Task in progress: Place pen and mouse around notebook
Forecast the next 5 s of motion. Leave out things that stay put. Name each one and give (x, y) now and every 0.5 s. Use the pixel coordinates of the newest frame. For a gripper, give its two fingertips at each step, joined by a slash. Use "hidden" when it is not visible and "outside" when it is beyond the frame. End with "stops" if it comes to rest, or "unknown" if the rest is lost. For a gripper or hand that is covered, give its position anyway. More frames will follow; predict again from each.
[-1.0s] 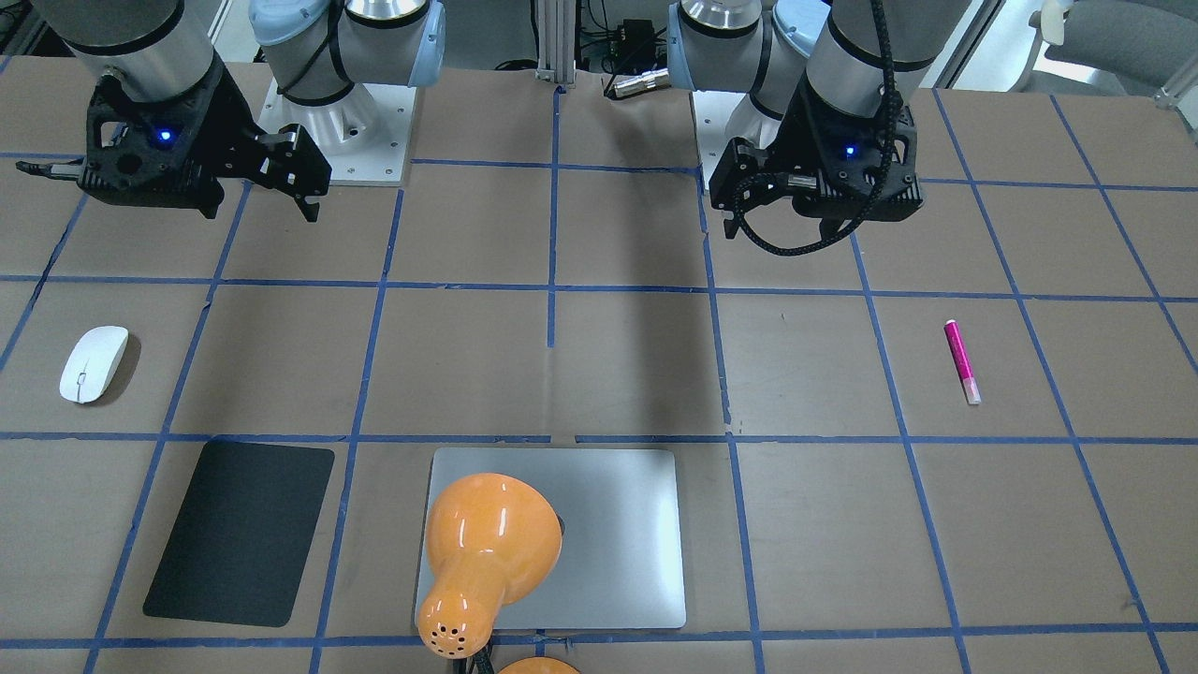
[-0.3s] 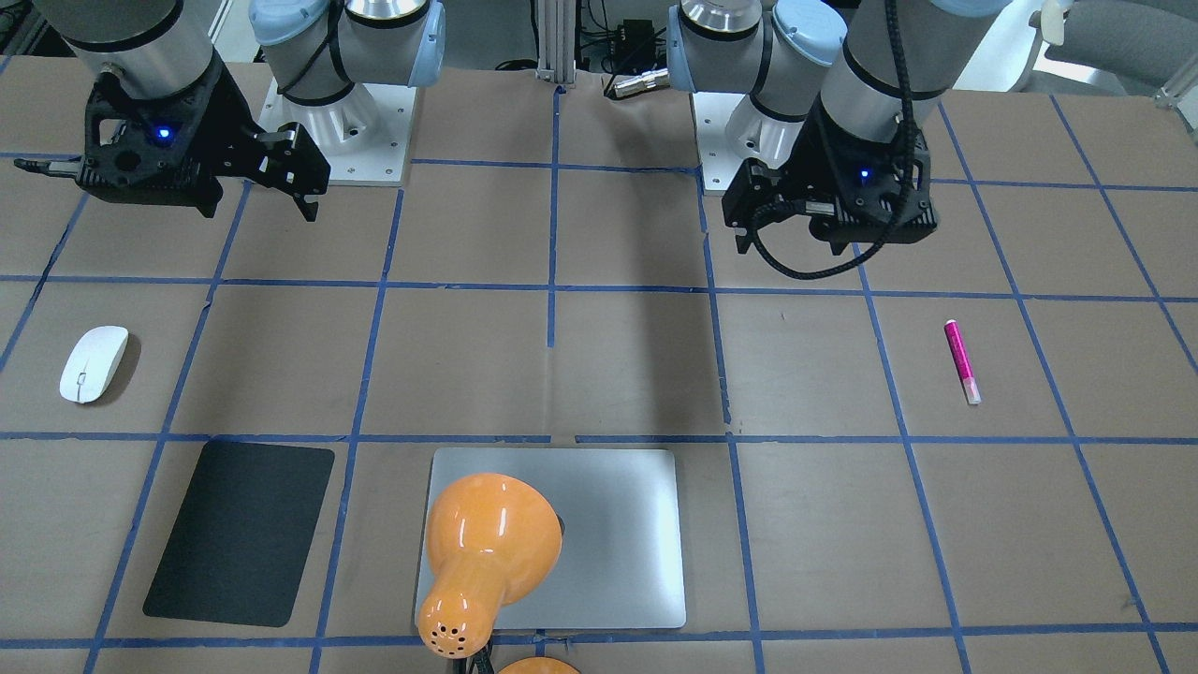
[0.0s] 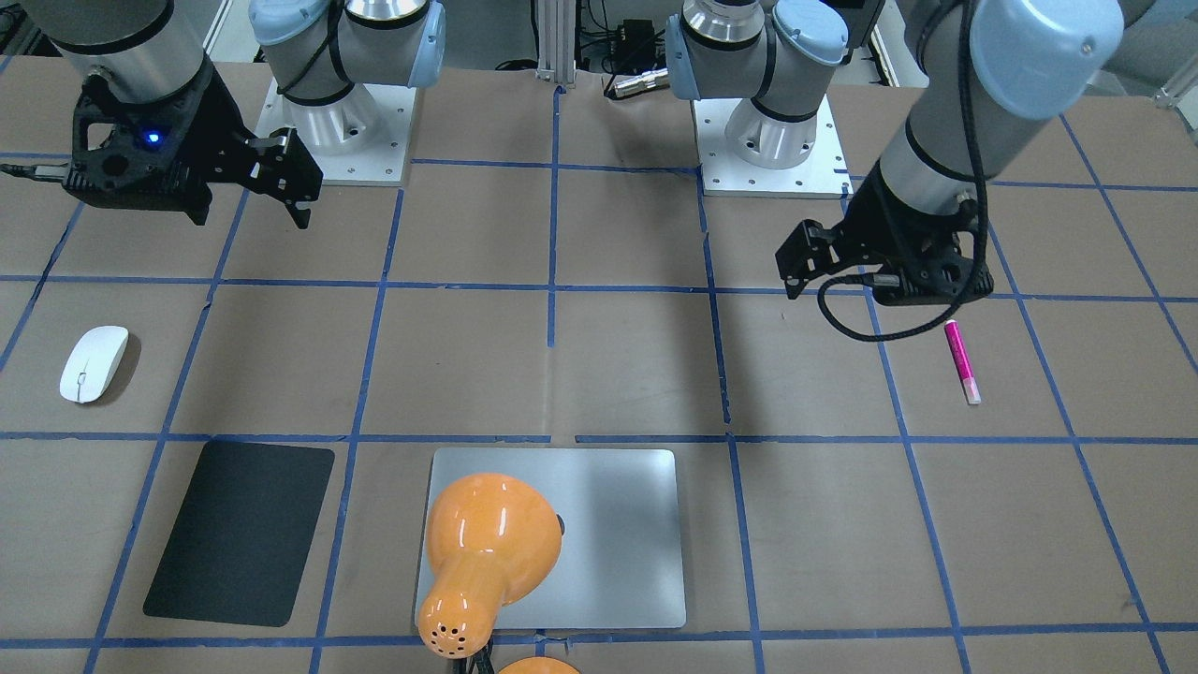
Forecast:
pink pen: (962, 361) (962, 361) (960, 360) (957, 358) (954, 356) (888, 359) (782, 365) (644, 350) (591, 353) (560, 358) (560, 361)
robot's left gripper: (870, 288)/(791, 291) (938, 354)/(868, 349) (983, 363)/(924, 352) (977, 373)/(930, 365) (960, 373)/(949, 372) (923, 370)/(912, 373) (796, 375)/(786, 381) (651, 354)/(644, 364) (583, 352)/(580, 362) (571, 359)/(568, 372) (601, 353)/(580, 403)
robot's right gripper: (299, 225)/(206, 221) (138, 265)/(45, 250) (35, 329)/outside (59, 351)/outside (96, 367)/(23, 362) (111, 377)/(41, 373) (120, 377)/(52, 374) (125, 376)/(59, 373) (130, 371)/(74, 368) stops

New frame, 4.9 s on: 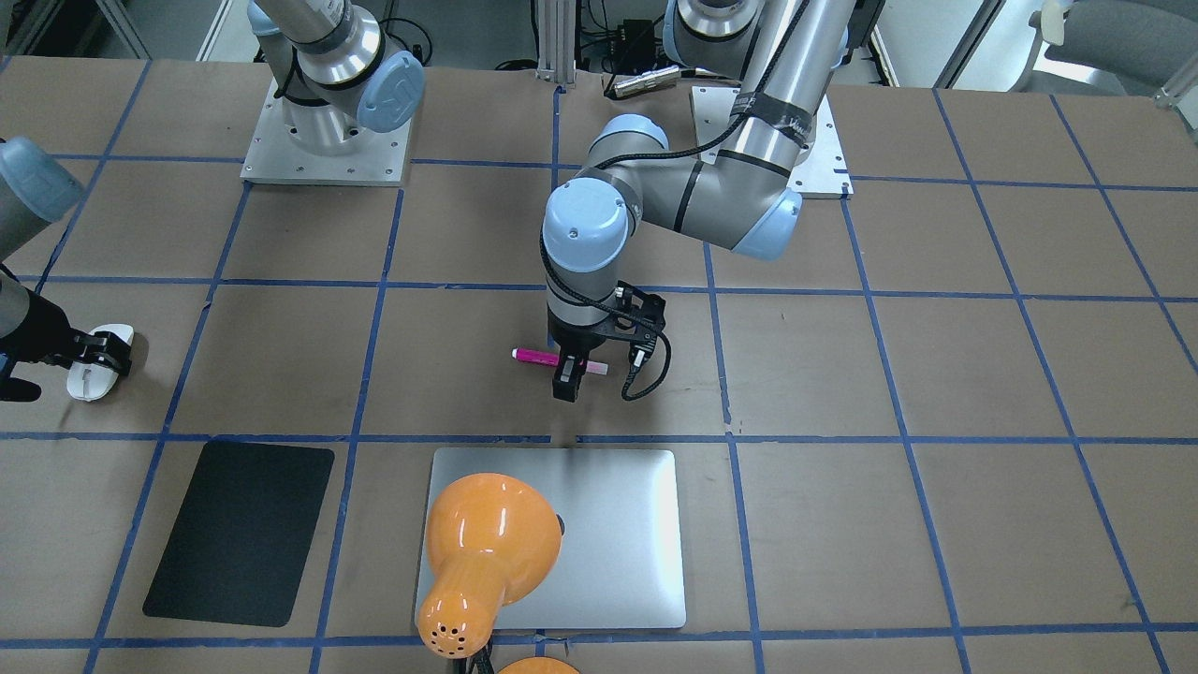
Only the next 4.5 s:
white computer mouse: (99, 361) (117, 409) (136, 457) (190, 502) (238, 530) (240, 538) stops
robot's left gripper: (590, 353)/(574, 397) (728, 371)/(681, 415) (817, 342)/(745, 357) (821, 246)/(740, 249) (828, 208)/(742, 207) (837, 246)/(747, 245) (840, 256)/(749, 255) stops
robot's right gripper: (125, 368)/(82, 366) (100, 387)/(54, 383) (140, 449)/(91, 444) (220, 519)/(171, 511) (275, 539)/(229, 530) (267, 546)/(221, 536) (274, 543)/(209, 530) (259, 510)/(183, 494) (278, 365)/(192, 351) (298, 260)/(208, 249)

